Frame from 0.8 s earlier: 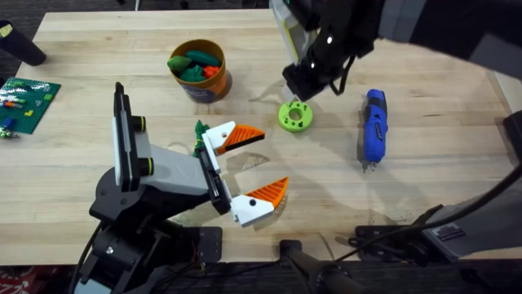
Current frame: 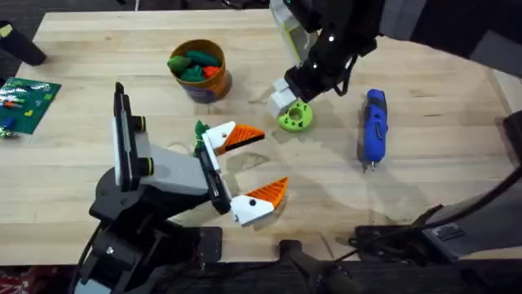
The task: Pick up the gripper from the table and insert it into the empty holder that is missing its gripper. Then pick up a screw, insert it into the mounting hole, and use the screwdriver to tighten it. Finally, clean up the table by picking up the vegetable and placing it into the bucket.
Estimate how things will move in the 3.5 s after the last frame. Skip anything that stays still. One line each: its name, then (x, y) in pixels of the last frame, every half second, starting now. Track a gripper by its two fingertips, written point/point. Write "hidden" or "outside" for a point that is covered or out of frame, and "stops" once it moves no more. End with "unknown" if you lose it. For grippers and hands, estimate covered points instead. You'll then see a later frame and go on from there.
right gripper: (283, 112)/(320, 89) (289, 119)/(324, 96) (291, 123)/(326, 101) (285, 136)/(320, 113) (280, 137)/(316, 113) (283, 135)/(310, 116) (287, 133)/(305, 119) (290, 131)/(300, 121)

